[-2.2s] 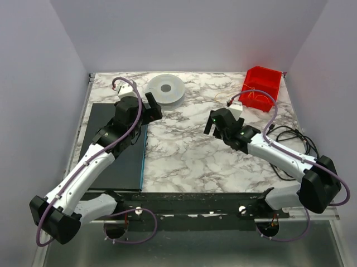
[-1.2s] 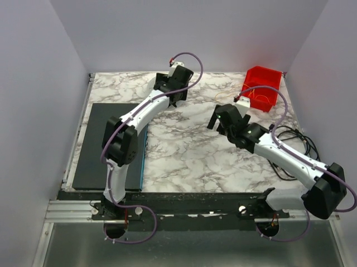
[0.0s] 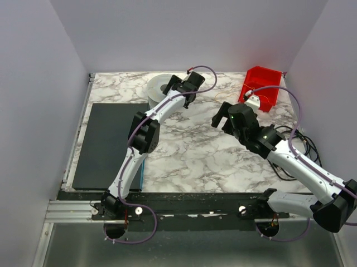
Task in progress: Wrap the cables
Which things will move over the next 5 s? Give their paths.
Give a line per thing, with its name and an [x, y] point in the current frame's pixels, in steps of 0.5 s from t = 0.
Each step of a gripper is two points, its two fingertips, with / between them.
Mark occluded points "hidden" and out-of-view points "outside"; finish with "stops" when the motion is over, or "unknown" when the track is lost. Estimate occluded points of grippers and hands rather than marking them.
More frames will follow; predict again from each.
light gray spool: [165, 91] [161, 89] [167, 86] [178, 95] [177, 116] [180, 127] stops
robot's left gripper: [163, 92]/[177, 99] [166, 93]/[168, 95] [169, 86]/[169, 86] [174, 89]/[174, 89] [171, 115]/[171, 115] [174, 128]/[174, 128] [171, 129]/[176, 128] [168, 125]/[179, 123] [163, 114]/[178, 113] [157, 109]/[173, 109] [149, 107]/[165, 106]
robot's right gripper: [214, 118]/[233, 125] [214, 118]/[232, 125] [214, 117]/[233, 124] [213, 116]/[231, 124] [209, 117]/[227, 124] [209, 120]/[227, 127] [209, 121]/[227, 127] [208, 102]/[227, 110] [230, 86]/[243, 96] [226, 80]/[234, 88] [229, 83]/[236, 90]

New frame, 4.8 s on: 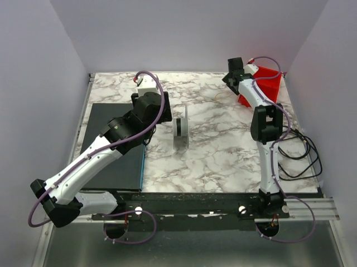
thin yellow cable: [248, 94] [248, 94] [249, 90] [252, 84] [251, 88] [241, 100] [234, 118] [234, 128] [230, 136] [224, 141] [220, 143]
robot's left gripper: [152, 108]/[168, 107] [145, 109]/[161, 108] [149, 106]/[166, 106] [162, 101]/[179, 104] [190, 97]/[207, 102] [218, 91]/[231, 92] [225, 95]/[225, 95] [221, 113]/[221, 113] [208, 120]/[208, 120] [204, 131]/[204, 131] [199, 132]/[199, 132]
robot's right gripper: [228, 81]/[236, 89] [232, 85]/[234, 88] [239, 72]/[239, 72] [256, 43]/[256, 43] [249, 58]/[249, 58] [243, 71]/[243, 71] [244, 74]/[244, 74] [231, 99]/[244, 104] [220, 106]/[230, 104] [206, 122]/[213, 115] [199, 134]/[202, 128]

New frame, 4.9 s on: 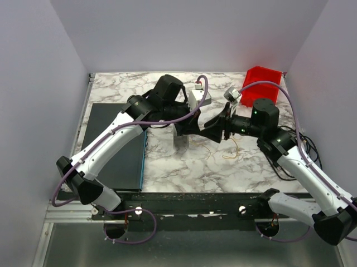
thin yellow cable: [221, 143] [218, 144] [216, 140] [214, 139] [212, 139] [210, 140] stops
robot's left gripper: [200, 133]/[200, 133] [198, 133]/[198, 133] [188, 125]/[197, 132] [175, 123]/[187, 129] [163, 125]/[177, 129] [165, 132]/[179, 134] [169, 132]/[184, 134] [169, 133]/[184, 133] [174, 133]/[185, 133] [176, 132]/[181, 132] [178, 132]/[178, 132]
robot's right gripper: [199, 132]/[204, 125] [200, 128]/[200, 128] [192, 121]/[192, 121] [189, 119]/[189, 119] [185, 116]/[185, 116] [180, 115]/[180, 115] [178, 115]/[178, 115] stops

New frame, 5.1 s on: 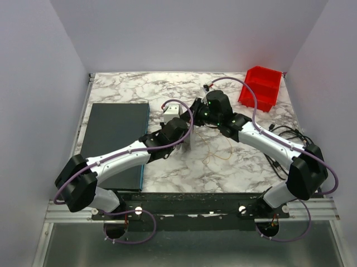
light gray spool: [185, 127] [184, 129] [180, 123] [173, 106] [166, 99] [158, 91] [152, 88] [156, 90] [168, 99] [180, 113] [188, 120]
thin yellow cable: [209, 141] [215, 137] [217, 134] [209, 134] [200, 136] [191, 136] [186, 136] [187, 134] [205, 124] [207, 120] [206, 115]
robot's left gripper: [178, 132]/[178, 132] [175, 134]/[175, 134] [170, 129]/[170, 129] [162, 113]/[162, 113] [155, 108]/[155, 108] [148, 99]/[148, 99] [145, 96]/[145, 96] [149, 95]/[149, 95] [162, 102]/[162, 102] [171, 114]/[171, 114] [176, 119]/[176, 119]
robot's right gripper: [179, 118]/[179, 118] [194, 104]/[194, 104] [204, 100]/[204, 100] [189, 110]/[192, 110] [181, 125]/[182, 125] [171, 138]/[172, 138] [175, 152]/[175, 152] [180, 139]/[180, 139] [196, 107]/[196, 107] [200, 86]/[200, 86] [208, 88]/[209, 88]

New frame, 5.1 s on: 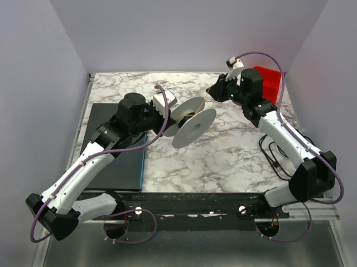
light gray spool: [190, 122] [192, 116] [185, 96] [167, 83] [155, 83] [163, 94] [178, 106] [185, 116] [182, 111] [183, 104] [173, 90]
thin yellow cable: [205, 114] [203, 116] [200, 116] [190, 117] [184, 124] [178, 118] [193, 112] [204, 108] [195, 107] [192, 107] [184, 105]
robot's left gripper: [176, 121]/[176, 121] [177, 117]/[177, 117] [173, 99]/[173, 99] [155, 88]/[155, 88] [148, 89]/[148, 89] [154, 97]/[154, 97] [170, 107]/[170, 107] [173, 116]/[173, 116] [170, 114]/[170, 114] [170, 109]/[170, 109] [163, 98]/[163, 98]
robot's right gripper: [207, 89]/[209, 89] [195, 104]/[196, 103] [192, 116]/[193, 116] [176, 134]/[176, 133] [169, 140]/[169, 140] [179, 114]/[179, 114] [194, 94]/[194, 94] [208, 86]/[209, 86] [207, 95]/[208, 94] [195, 109]/[196, 109] [179, 121]/[180, 121]

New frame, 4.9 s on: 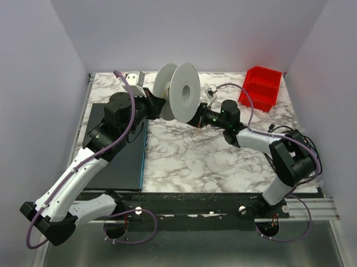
light gray spool: [176, 92] [160, 78] [158, 87] [169, 100] [176, 110] [178, 109] [179, 106] [176, 99] [170, 94] [176, 89] [184, 94]
thin yellow cable: [186, 105] [172, 106] [169, 105] [179, 106] [184, 108] [186, 107] [185, 105] [179, 101] [174, 97] [176, 91] hidden
robot's left gripper: [164, 99]/[164, 99] [152, 87]/[152, 87] [151, 91]/[151, 91] [162, 100]/[162, 100] [165, 110]/[165, 110] [165, 110]/[165, 110] [166, 108]/[166, 108] [164, 103]/[164, 103] [160, 100]/[160, 100] [168, 93]/[168, 93] [174, 102]/[174, 102]
robot's right gripper: [181, 120]/[181, 120] [172, 135]/[172, 135] [174, 128]/[174, 128] [189, 101]/[189, 101] [197, 91]/[198, 91] [204, 91]/[204, 91] [201, 105]/[201, 105] [195, 118]/[195, 118] [190, 125]/[190, 125] [184, 130]/[184, 130] [185, 127]/[185, 127]

